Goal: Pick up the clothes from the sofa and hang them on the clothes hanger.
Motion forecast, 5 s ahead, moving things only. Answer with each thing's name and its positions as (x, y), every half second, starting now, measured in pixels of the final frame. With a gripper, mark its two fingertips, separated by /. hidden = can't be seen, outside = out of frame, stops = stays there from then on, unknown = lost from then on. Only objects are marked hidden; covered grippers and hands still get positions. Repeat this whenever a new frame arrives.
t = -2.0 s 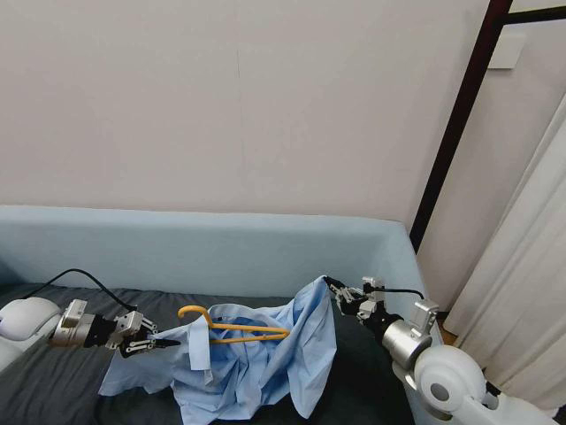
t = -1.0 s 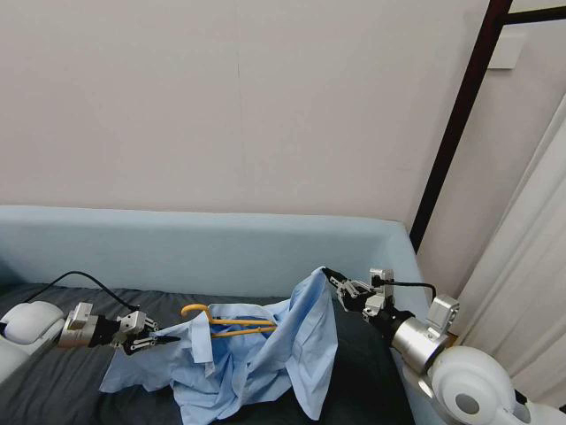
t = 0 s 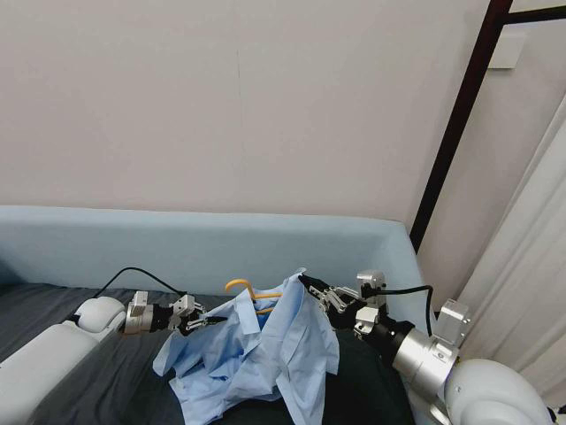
light blue shirt: (256, 352) (268, 353) (275, 356) (278, 334) (280, 306) (279, 296) (279, 292) (282, 295) (286, 301) stops
orange plastic hanger: (253, 307) (263, 320) (276, 324) (283, 285) (281, 244) (273, 232) (276, 226) (280, 232) (288, 241) (287, 248) (289, 249)
robot's left gripper: (224, 317)/(224, 317) (244, 338)/(244, 339) (242, 338)/(242, 339) (263, 297)/(263, 298) (247, 257)/(248, 258) (247, 247)/(248, 248) (252, 240)/(253, 241) (254, 247)/(255, 248) (261, 255)/(261, 256) (260, 261)/(260, 262) (260, 264)/(260, 265)
robot's right gripper: (303, 278)/(303, 278) (308, 253)/(308, 253) (316, 252)/(316, 252) (304, 271)/(304, 271) (305, 302)/(305, 303) (291, 298)/(291, 298) (303, 304)/(292, 321) (360, 243)/(327, 254) (366, 238)/(333, 242) (360, 237)/(336, 239) (348, 241)/(344, 242)

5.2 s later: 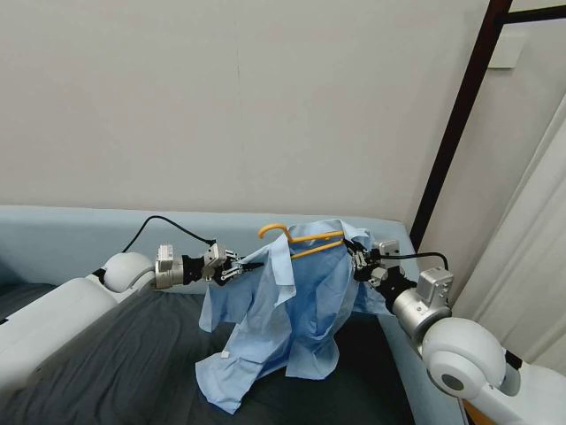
light blue shirt: (287, 305) (288, 305) (296, 307) (312, 297) (311, 293) (312, 287) (307, 274) (320, 289) (339, 301) (347, 311) (349, 318)
orange plastic hanger: (289, 249) (294, 256) (314, 257) (316, 243) (313, 236) (306, 227) (297, 211) (306, 232) (323, 249) (331, 261) (332, 266)
robot's left gripper: (260, 262)/(260, 263) (263, 268)/(264, 269) (281, 268)/(281, 269) (281, 254)/(281, 254) (280, 249)/(279, 250) (272, 235)/(272, 236) (262, 211)/(262, 212) (270, 232)/(270, 233) (293, 246)/(293, 247) (301, 258)/(301, 259) (299, 263)/(299, 263)
robot's right gripper: (347, 241)/(347, 241) (346, 233)/(346, 233) (330, 244)/(330, 244) (317, 260)/(317, 260) (319, 260)/(317, 261) (332, 277)/(313, 293) (368, 224)/(332, 254) (396, 213)/(370, 249) (404, 245)/(382, 279) (388, 275)/(375, 296) (380, 288)/(378, 291)

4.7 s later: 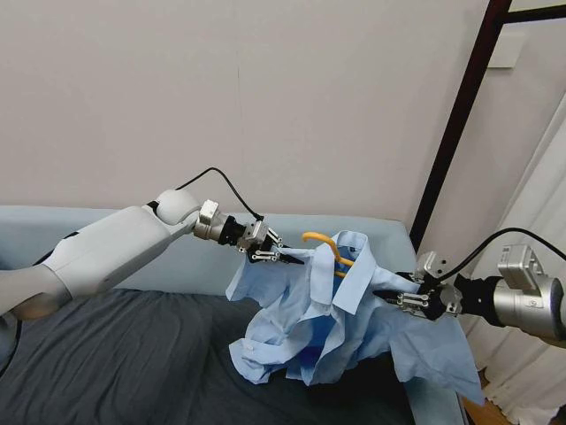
light blue shirt: (349, 315) (348, 321) (354, 322) (351, 309) (346, 289) (356, 284) (366, 279) (377, 272) (389, 263) (401, 253) (405, 252)
orange plastic hanger: (333, 265) (331, 267) (331, 264) (338, 241) (348, 213) (358, 203) (368, 194) (378, 182) (388, 168) (398, 154) (402, 148)
robot's left gripper: (300, 260)/(300, 261) (299, 264)/(299, 265) (296, 253)/(291, 271) (278, 214)/(280, 254) (261, 227)/(282, 260) (281, 236)/(308, 263) (309, 234)/(330, 250) (329, 208)/(334, 211) (344, 177)/(344, 177) (334, 191)/(335, 191) (334, 191)/(351, 201)
robot's right gripper: (385, 280)/(378, 292) (378, 290)/(376, 293) (375, 288)/(373, 291) (370, 265)/(368, 266) (378, 244)/(376, 245) (376, 245)/(374, 246) (386, 236)/(384, 238) (420, 197)/(418, 198) (444, 175)/(441, 176) (438, 176)/(435, 177) (435, 177)/(432, 178)

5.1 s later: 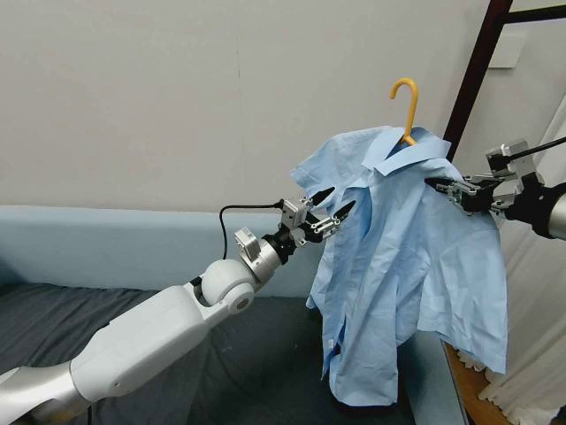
light blue shirt: (404, 253) (403, 254) (405, 254) (404, 258) (418, 253) (449, 238) (484, 245) (504, 253) (516, 234) (511, 188) (495, 159)
orange plastic hanger: (402, 148) (402, 150) (402, 152) (403, 155) (424, 149) (469, 131) (542, 119) hidden hidden (548, 113) (532, 81)
robot's left gripper: (332, 191)/(352, 204) (346, 186)/(370, 200) (358, 195)/(363, 197) (370, 202)/(370, 202) (301, 234)/(312, 240) (228, 309)/(257, 315) (230, 342)/(265, 346) (232, 357)/(268, 361) (213, 360)/(252, 363) (194, 352)/(235, 353) (194, 349)/(235, 351)
robot's right gripper: (434, 178)/(431, 179) (433, 179)/(429, 180) (430, 183)/(427, 184) (433, 183)/(429, 184) (449, 181)/(446, 181) (494, 160)/(490, 160) outside outside outside (558, 134)/(553, 135) (538, 105)/(533, 107)

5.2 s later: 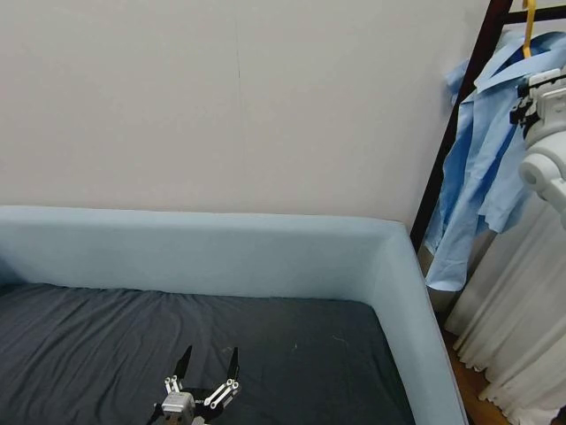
light blue shirt: (490, 149) (482, 151) (472, 154) (462, 157) (461, 161) (462, 170) (462, 175) stops
orange plastic hanger: (524, 68) (524, 57) (516, 53) (508, 49) (508, 45) (508, 57) (508, 65) stops
robot's left gripper: (192, 349)/(233, 350) (185, 350)/(227, 350) (186, 352)/(228, 352) (187, 355)/(229, 356) (183, 354)/(225, 355) (184, 356)/(226, 357) (183, 360)/(226, 360) (189, 361)/(231, 362) (179, 365)/(221, 362) (165, 362)/(208, 359) (154, 371)/(198, 367)
robot's right gripper: (536, 86)/(531, 87) (535, 74)/(530, 75) (521, 73)/(517, 73) (508, 65)/(504, 65) (516, 67)/(512, 67) (513, 78)/(510, 78) (526, 71)/(494, 71) (517, 85)/(464, 89) (462, 189)/(418, 196) (484, 303)/(437, 306) (485, 361)/(433, 361)

